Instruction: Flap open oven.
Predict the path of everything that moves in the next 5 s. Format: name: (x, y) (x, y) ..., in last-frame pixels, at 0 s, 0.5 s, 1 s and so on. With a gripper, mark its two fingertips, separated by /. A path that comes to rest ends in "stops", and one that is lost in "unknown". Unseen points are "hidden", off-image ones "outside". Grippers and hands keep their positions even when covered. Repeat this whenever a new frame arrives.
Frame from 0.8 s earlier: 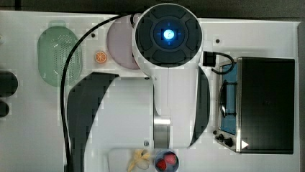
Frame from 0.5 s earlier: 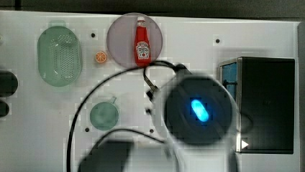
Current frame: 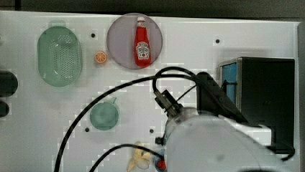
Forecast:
blue oven door with black handle: (229, 98) (229, 98) (229, 98) (229, 98) (229, 98) (229, 98) (229, 98) (225, 98) (214, 97) (205, 97) (203, 97)
gripper: (188, 126)/(171, 104) (186, 114)/(179, 106) (221, 123)/(211, 116) (251, 113)/(242, 110) (245, 103)/(237, 102) (234, 105)/(227, 105) (240, 105)/(231, 105) (230, 100)/(222, 101) (212, 98)/(205, 98) (188, 100)/(183, 101) (185, 102)/(180, 103)

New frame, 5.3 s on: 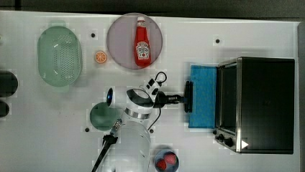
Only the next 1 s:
gripper: (184, 101)/(180, 102) (174, 91)/(168, 89) (166, 74)/(161, 66)

